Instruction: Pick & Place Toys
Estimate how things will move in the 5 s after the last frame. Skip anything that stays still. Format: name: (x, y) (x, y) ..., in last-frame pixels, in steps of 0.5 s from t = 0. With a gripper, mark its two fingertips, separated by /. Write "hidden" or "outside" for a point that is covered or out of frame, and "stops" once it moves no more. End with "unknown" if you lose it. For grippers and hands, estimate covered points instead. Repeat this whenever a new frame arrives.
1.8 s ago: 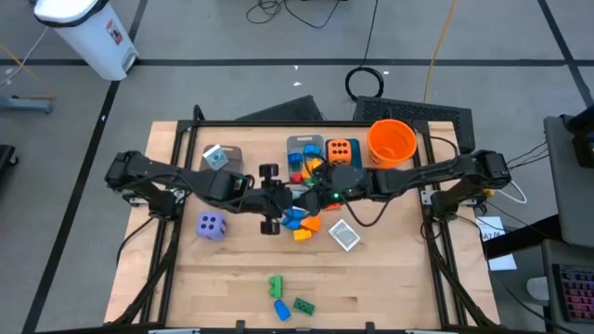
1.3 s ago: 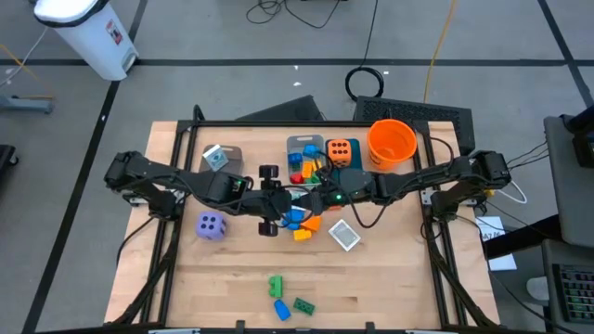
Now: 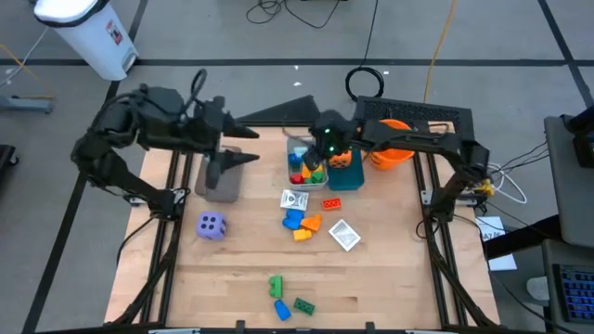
light blue toy block: (302, 152) (307, 165) hidden (311, 168) hidden hidden (311, 168) stops
robot's left gripper: (260, 137)/(260, 158) (265, 167)/(262, 186) (270, 186)/(265, 205) (260, 202)/(255, 221) (253, 227)/(247, 247) (269, 255)/(270, 275) (275, 276)/(288, 287) (267, 284)/(281, 290) stops
robot's right gripper: (304, 155)/(305, 154) (307, 168)/(309, 166) (308, 167)/(312, 164) (296, 151)/(302, 148) (289, 187)/(290, 181) (300, 265)/(298, 256) (333, 276)/(334, 263) (337, 280)/(339, 268) stops

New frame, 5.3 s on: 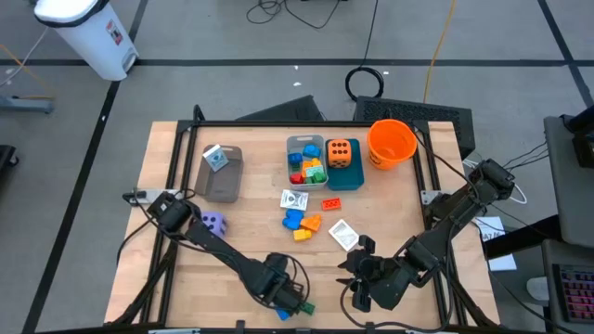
bright green toy block: hidden hidden hidden hidden (291, 230) (312, 228) (315, 228) (315, 229) (317, 231) (318, 232) (320, 224)
robot's left gripper: (266, 283)/(280, 288) (268, 284)/(276, 288) (270, 284)/(275, 287) (273, 273)/(278, 276) (287, 231)/(291, 235) (310, 225)/(313, 231) (310, 226)/(313, 233) (311, 228)/(314, 235) (313, 230)/(315, 237) (313, 234)/(315, 241) (315, 227)/(317, 243)
robot's right gripper: (337, 280)/(339, 268) (337, 280)/(339, 268) (337, 280)/(339, 268) (337, 280)/(338, 268) (328, 273)/(329, 261) (313, 258)/(313, 246) (307, 250)/(308, 237) (306, 251)/(305, 231) (308, 247)/(306, 229) stops

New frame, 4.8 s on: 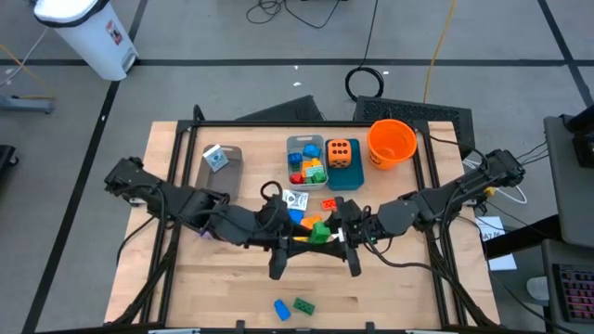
bright green toy block: (319, 234) (321, 205) (313, 167) (291, 131) (292, 141) (295, 146) stops
robot's left gripper: (316, 234)/(318, 246) (299, 204)/(302, 220) (253, 170)/(256, 184) (238, 161)/(240, 176) (223, 155)/(225, 169) (219, 160)/(221, 174) (218, 160)/(221, 174) (212, 163)/(216, 176) (223, 194)/(225, 207) (241, 225)/(242, 238) (242, 225)/(242, 238)
robot's right gripper: (308, 245)/(307, 233) (308, 230)/(307, 218) (303, 174)/(305, 165) (280, 137)/(284, 129) (295, 152)/(301, 146) (299, 152)/(305, 147) (298, 147)/(308, 139) (291, 131)/(301, 124) (290, 168)/(296, 155) (301, 216)/(304, 200) (336, 218)/(336, 204)

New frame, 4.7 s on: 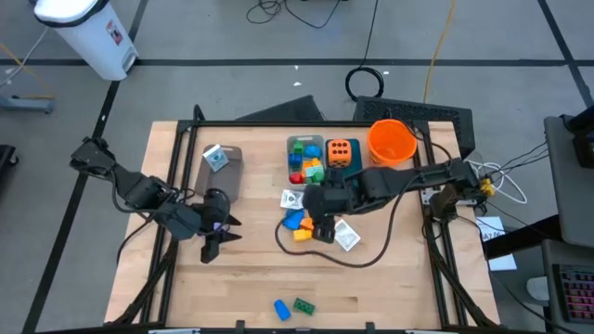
red-orange toy brick: hidden hidden hidden hidden hidden hidden (302, 179) (306, 139) (308, 147) (310, 156) (310, 157)
robot's left gripper: (242, 225)/(242, 238) (242, 225)/(242, 238) (243, 221)/(244, 234) (247, 211)/(249, 223) (249, 205)/(251, 217) (250, 206)/(252, 218) (252, 206)/(254, 218) (252, 205)/(254, 218) (254, 198)/(256, 210) stops
robot's right gripper: (311, 216)/(315, 200) (336, 220)/(335, 206) (324, 207)/(323, 194) (330, 210)/(329, 197) (335, 210)/(334, 197) (325, 213)/(325, 206) (291, 187)/(293, 178) (307, 142)/(311, 135) (307, 156)/(309, 149) (311, 163)/(313, 155) (307, 153)/(311, 143)

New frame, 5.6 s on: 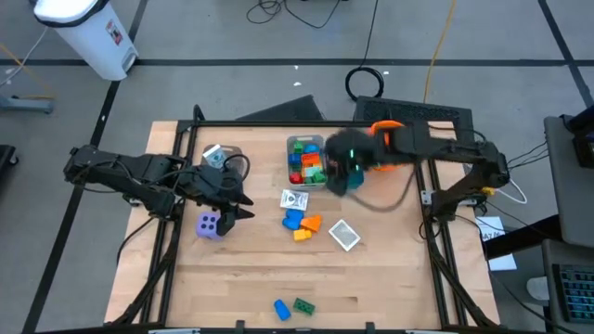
white patterned card box: (344, 235) (344, 235) (344, 235) (345, 234) (350, 226) (355, 208) stops
robot's left gripper: (254, 205)/(255, 216) (251, 213)/(252, 225) (250, 217)/(250, 229) (251, 213)/(252, 225) (252, 211)/(253, 222) (252, 208)/(253, 220) (259, 202)/(260, 214) (262, 199)/(262, 212) (262, 198)/(263, 211) stops
robot's right gripper: (321, 172)/(326, 160) (332, 220)/(340, 210) (337, 238)/(347, 228) (346, 238)/(357, 227) (361, 225)/(371, 213) (355, 209)/(365, 198) (350, 215)/(359, 204) (348, 219)/(357, 203) (350, 216)/(361, 198) stops

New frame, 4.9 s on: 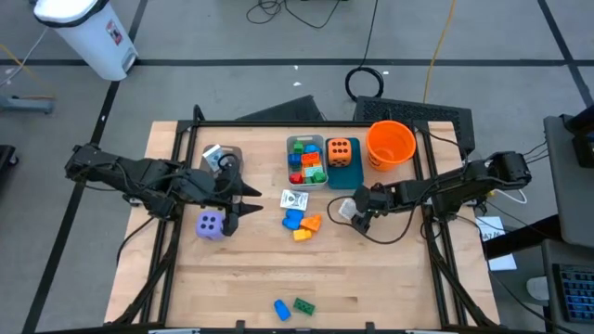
white patterned card box: (352, 211) (351, 210) (350, 211) (349, 212) (345, 211) (336, 206) (311, 191) (306, 175) stops
robot's left gripper: (263, 195)/(264, 207) (262, 195)/(263, 207) (261, 195)/(263, 207) (261, 195)/(263, 207) (262, 192)/(264, 204) (263, 191)/(265, 203) (267, 173)/(272, 180) (290, 165)/(295, 170) (296, 168)/(301, 172) (295, 164)/(301, 169) (299, 173)/(305, 177)
robot's right gripper: (353, 219)/(364, 202) (351, 223)/(361, 205) (350, 228)/(358, 209) (351, 225)/(361, 207) (352, 221)/(361, 205) (336, 220)/(344, 205) (308, 201)/(313, 181) (307, 187)/(314, 167) stops

